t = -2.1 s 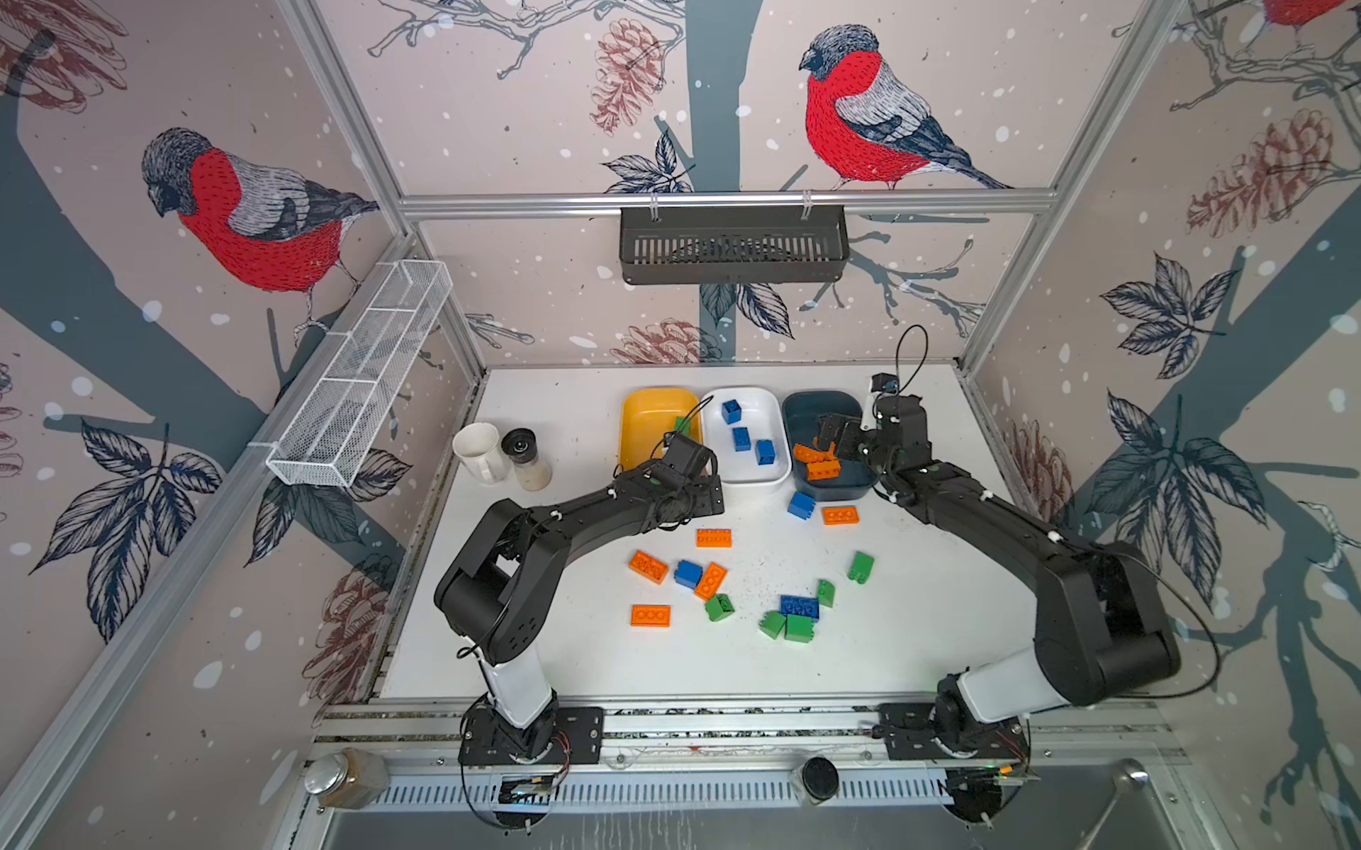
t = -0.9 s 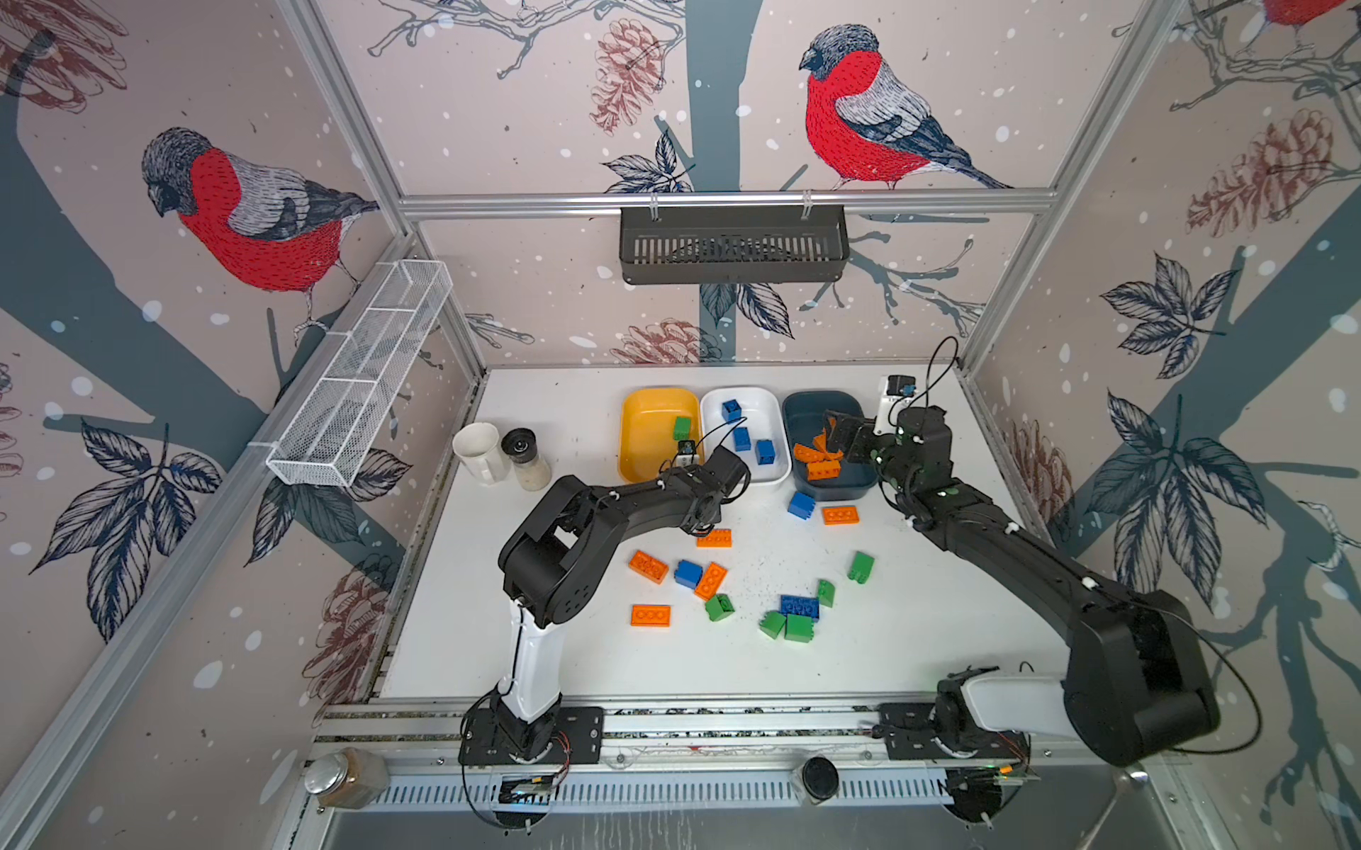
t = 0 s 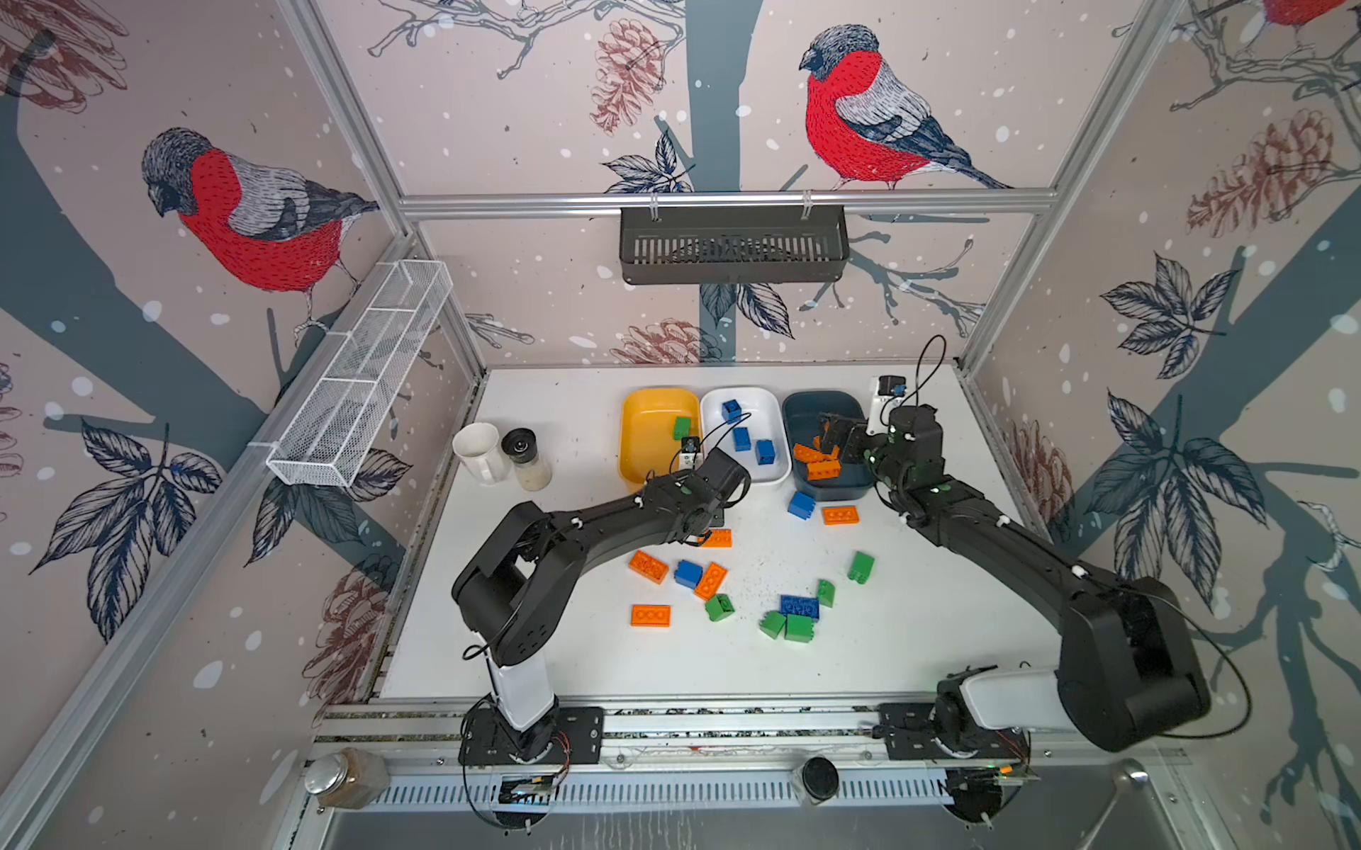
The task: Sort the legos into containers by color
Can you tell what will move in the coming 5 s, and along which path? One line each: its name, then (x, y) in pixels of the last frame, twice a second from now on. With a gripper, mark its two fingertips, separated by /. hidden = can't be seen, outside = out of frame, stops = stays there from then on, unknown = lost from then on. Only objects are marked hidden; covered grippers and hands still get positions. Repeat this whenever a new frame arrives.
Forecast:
left gripper: (700, 525)/(721, 521) (725, 472)/(746, 470) (732, 461)/(755, 459) (722, 561)/(749, 561) (708, 625)/(735, 616) (708, 625)/(734, 616) (708, 622)/(732, 614) (695, 552)/(719, 550) (673, 473)/(696, 472) (664, 450)/(690, 447) (666, 450)/(693, 444)
right gripper: (825, 423)/(821, 446) (791, 450)/(797, 476) (800, 463)/(808, 491) (829, 465)/(828, 492) (833, 462)/(831, 490) (836, 460)/(834, 488) (838, 458)/(836, 485) (833, 465)/(832, 492) (812, 489)/(813, 516) (794, 498)/(793, 525) (786, 493)/(780, 521)

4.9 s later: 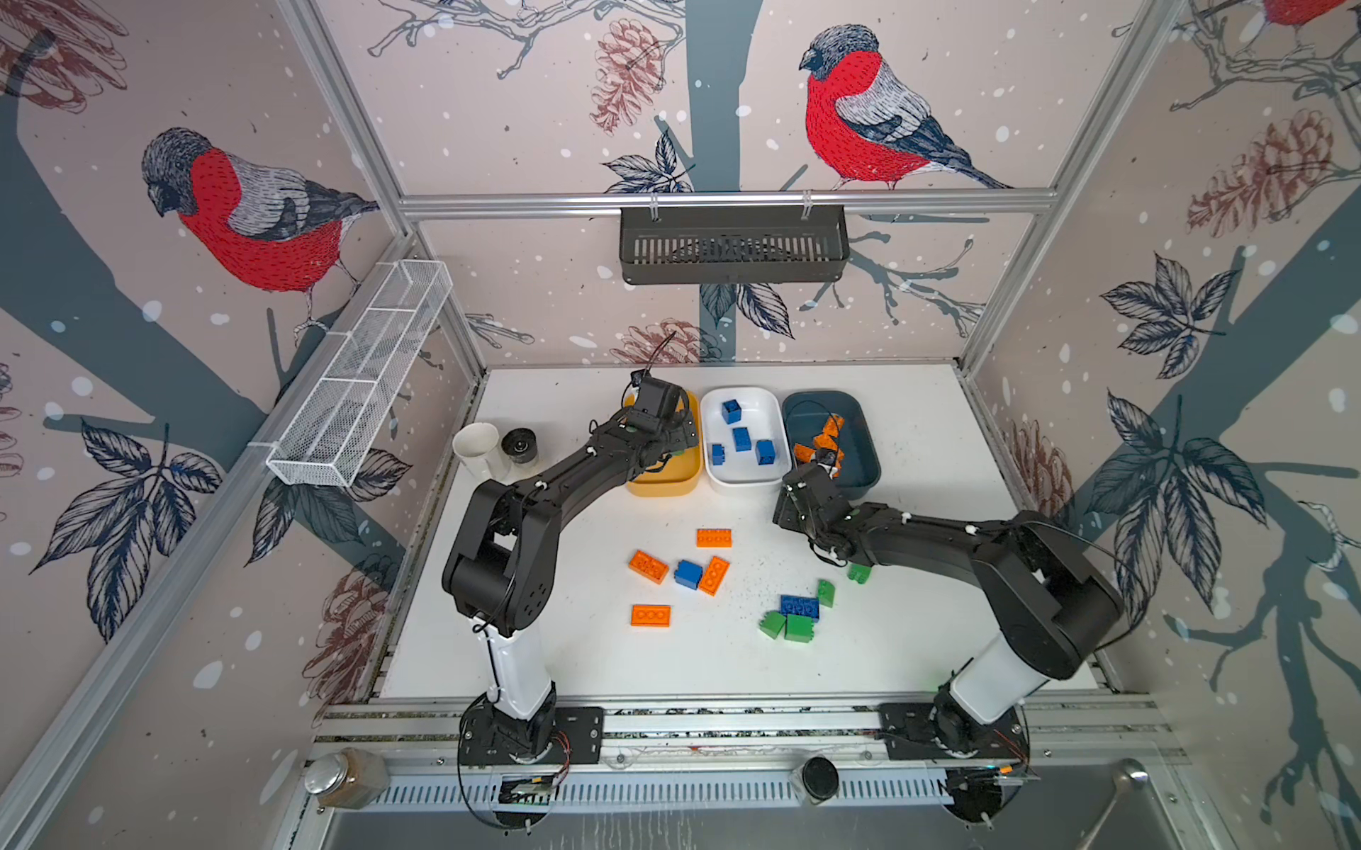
left gripper: (666, 450)/(693, 444) (666, 450)/(693, 444) (666, 450)/(693, 444) (665, 451)/(692, 445) (663, 453)/(691, 447) (666, 459)/(694, 453) (677, 460)/(704, 455) (696, 454)/(724, 450) (703, 453)/(731, 448) (704, 453)/(732, 448) (718, 475)/(745, 465)
right gripper: (787, 493)/(780, 521) (781, 495)/(779, 522) (782, 508)/(782, 534) (777, 502)/(779, 527) (763, 475)/(767, 498) (743, 441)/(749, 467) (765, 470)/(770, 498) (813, 499)/(814, 525) (824, 504)/(824, 529) (825, 505)/(825, 529) (820, 486)/(821, 509)

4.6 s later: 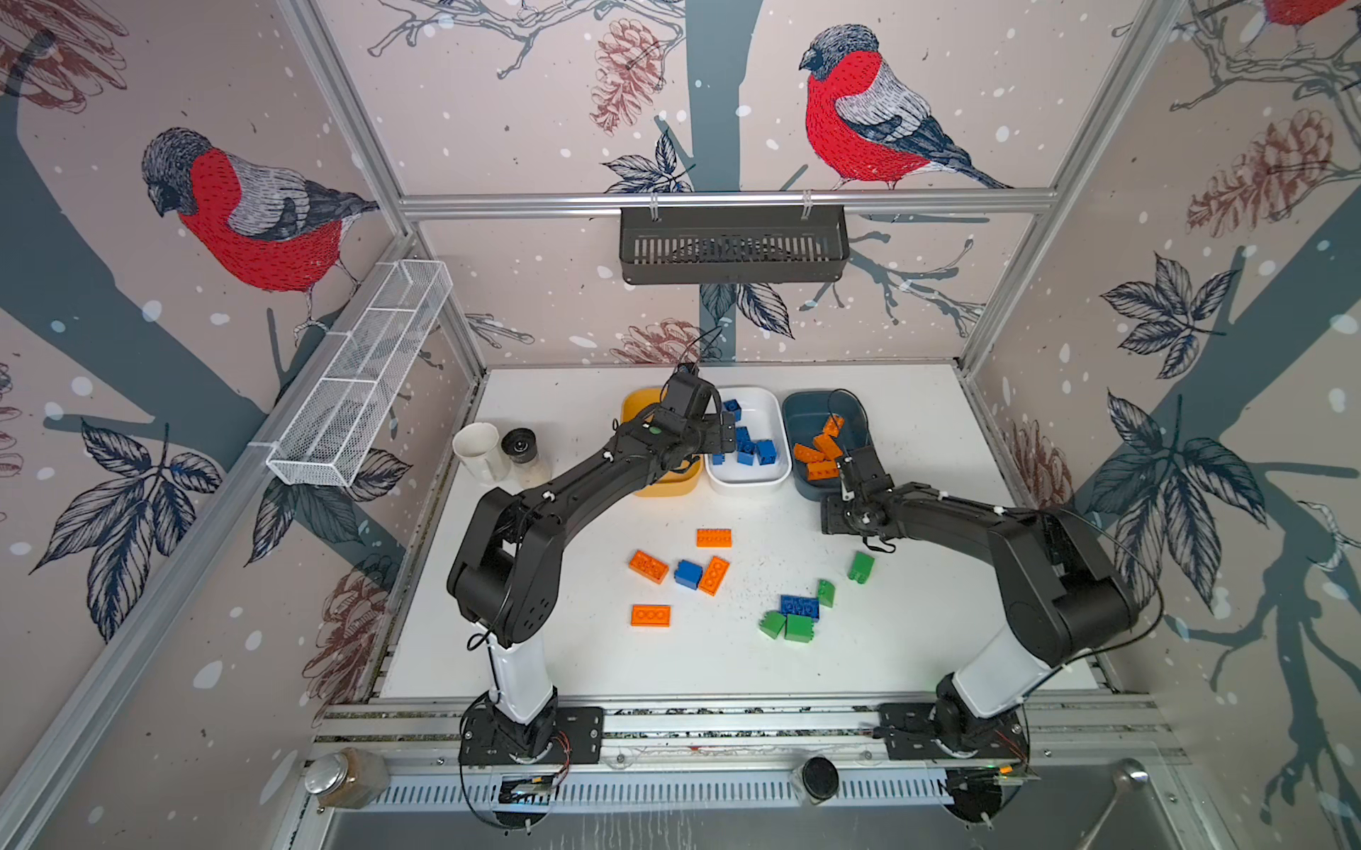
left gripper: (704, 453)/(732, 448) (722, 480)/(748, 470) (740, 508)/(764, 491) (751, 555)/(774, 531) (751, 613)/(778, 593) (756, 644)/(783, 630) (762, 632)/(784, 619) (750, 603)/(770, 587) (712, 521)/(732, 512) (664, 451)/(686, 447) (651, 442)/(678, 438)
right gripper: (825, 506)/(825, 529) (819, 481)/(820, 504) (814, 457)/(815, 478) (808, 429)/(810, 450) (813, 424)/(814, 449) (841, 441)/(839, 469) (867, 447)/(865, 476) (881, 446)/(876, 475) (877, 435)/(872, 464) (871, 426)/(867, 453) (866, 446)/(860, 474)

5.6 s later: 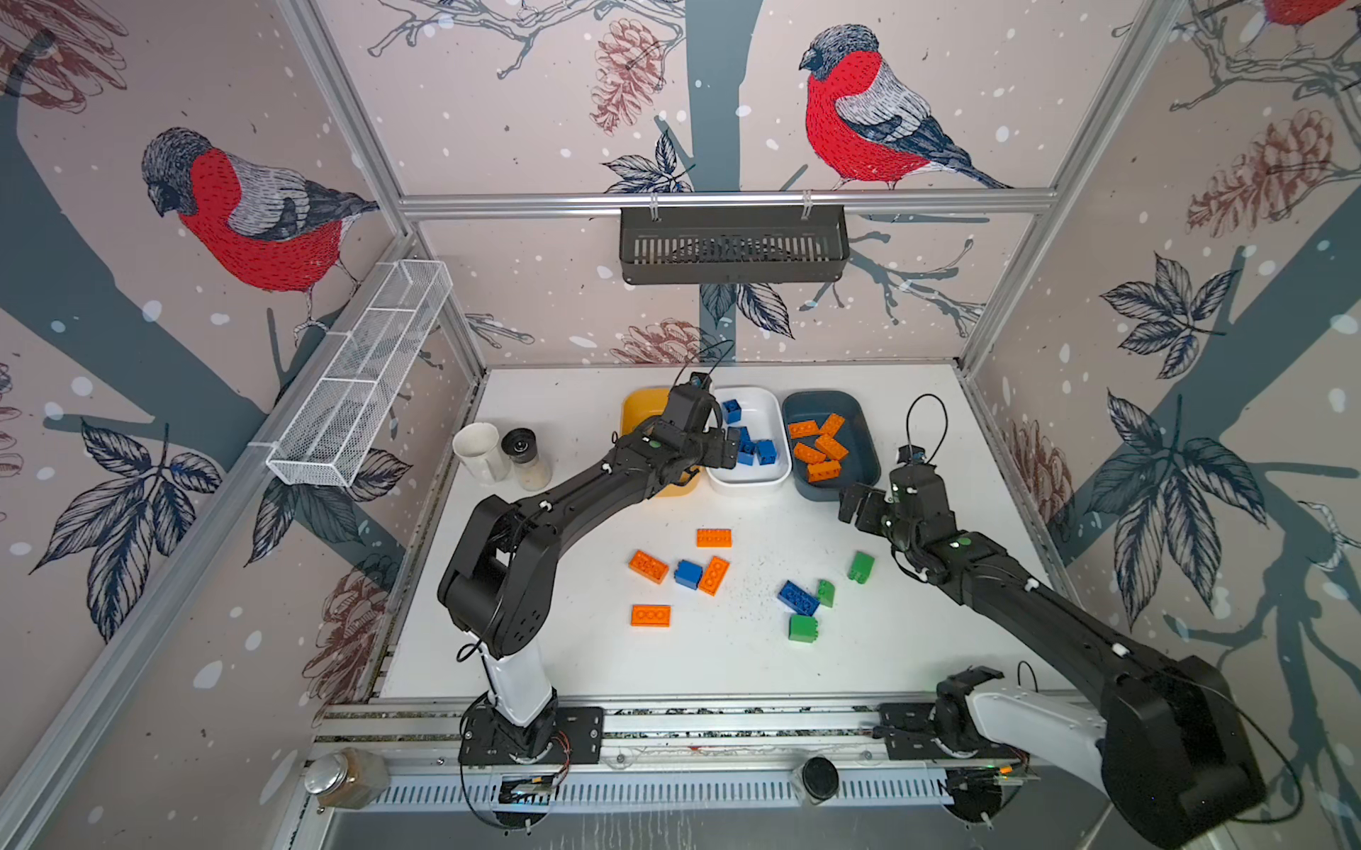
green square brick: (802, 629) (802, 629) (802, 629) (803, 627) (800, 606) (789, 574) hidden hidden (657, 444) stops
long orange brick: (712, 538) hidden (712, 538) (712, 538) (712, 538) hidden (712, 538) (712, 538) (713, 537) (715, 535) (739, 529)
left gripper: (710, 465)/(736, 461) (763, 591)/(795, 576) (774, 637)/(806, 612) (785, 640)/(812, 616) (783, 621)/(806, 599) (739, 564)/(762, 544) (656, 484)/(678, 479) (639, 449)/(660, 443) (643, 442)/(666, 432) (644, 440)/(668, 424) (645, 437)/(668, 420)
right gripper: (846, 491)/(842, 518) (870, 512)/(861, 538) (872, 516)/(865, 542) (875, 518)/(868, 543) (864, 521)/(860, 548) (815, 526)/(822, 554) (743, 537)/(758, 564) (706, 545)/(723, 568) (707, 537)/(721, 560) (713, 530)/(726, 554) (737, 528)/(752, 552)

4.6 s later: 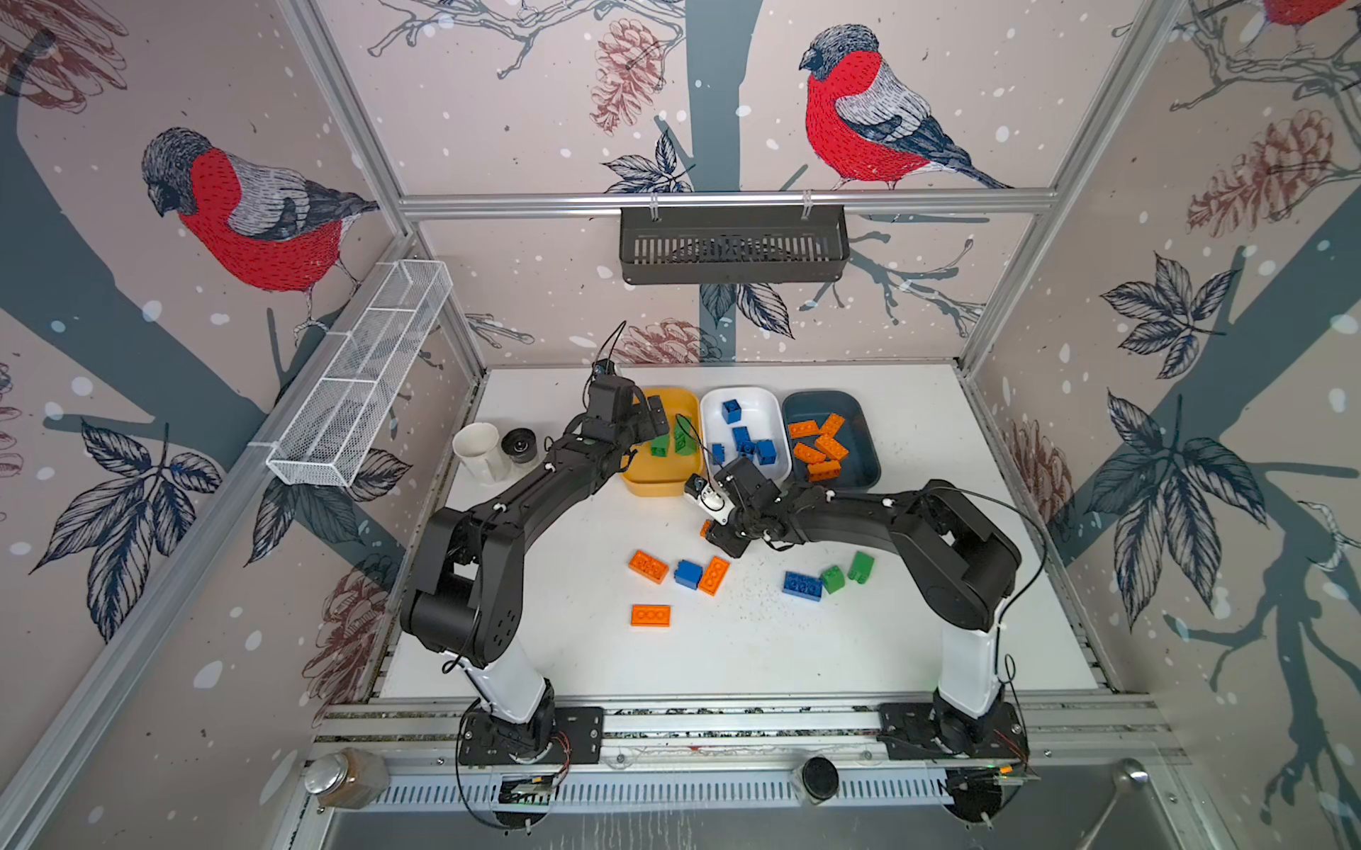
long orange brick: (717, 533) (745, 528) (763, 525) (827, 448) hidden hidden hidden hidden hidden hidden hidden
left gripper: (644, 440)/(668, 423) (646, 436)/(668, 419) (647, 433)/(668, 416) (652, 438)/(674, 422) (662, 471)/(687, 460) (671, 522)/(700, 514) (667, 561)/(701, 550) (672, 573)/(707, 565) (681, 568)/(714, 565) (695, 526)/(724, 524) (716, 460)/(741, 458)
right gripper: (715, 529)/(727, 552) (743, 528)/(758, 552) (785, 501)/(799, 527) (824, 441)/(830, 465) (800, 428)/(806, 452) (776, 431)/(783, 459) (782, 439)/(786, 466) (785, 442)/(789, 470) (784, 446)/(788, 473) (783, 462)/(789, 490) (781, 486)/(792, 515)

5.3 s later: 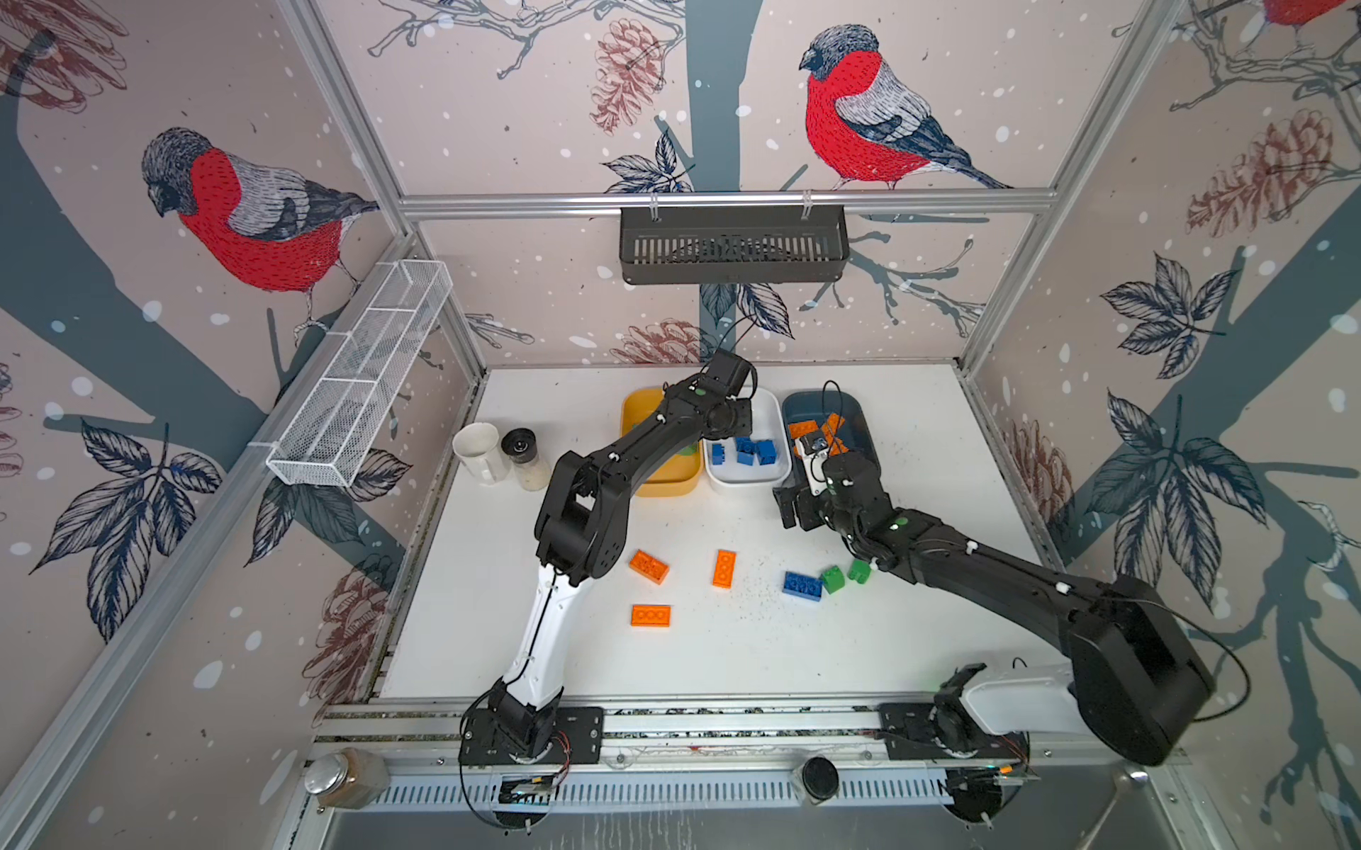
long orange brick: (723, 567) (723, 567) (723, 567) (723, 567) (723, 567) (732, 560) (771, 519) (836, 467) hidden (810, 438) (810, 438)
left gripper: (725, 431)/(751, 429) (721, 423)/(749, 421) (717, 419)/(744, 414) (665, 431)/(690, 422) (657, 431)/(683, 423) (658, 432)/(684, 423) (667, 433)/(692, 425) (676, 433)/(701, 425) (705, 446)/(730, 439) (736, 484)/(758, 462) (759, 546)/(792, 525)
right gripper: (776, 495)/(789, 525) (753, 521)/(772, 552) (732, 559)/(755, 586) (716, 577)/(743, 596) (715, 580)/(742, 597) (724, 570)/(749, 588) (765, 527)/(787, 549) (828, 467)/(838, 492) (820, 432)/(826, 452) (812, 418)/(816, 442) (837, 435)/(837, 462)

